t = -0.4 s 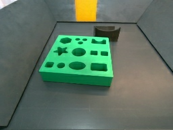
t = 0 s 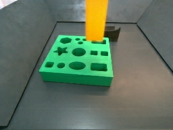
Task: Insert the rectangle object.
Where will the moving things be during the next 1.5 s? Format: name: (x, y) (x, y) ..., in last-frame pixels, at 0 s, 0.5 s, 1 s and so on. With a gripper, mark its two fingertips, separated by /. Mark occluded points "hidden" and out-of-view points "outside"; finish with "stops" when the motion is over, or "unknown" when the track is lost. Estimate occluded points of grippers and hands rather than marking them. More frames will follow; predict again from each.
orange rectangular block: (96, 15) (106, 36) (104, 43) (101, 54)
robot gripper: outside (95, 29)/(119, 30) (92, 37)/(116, 38) (90, 50)/(113, 51)

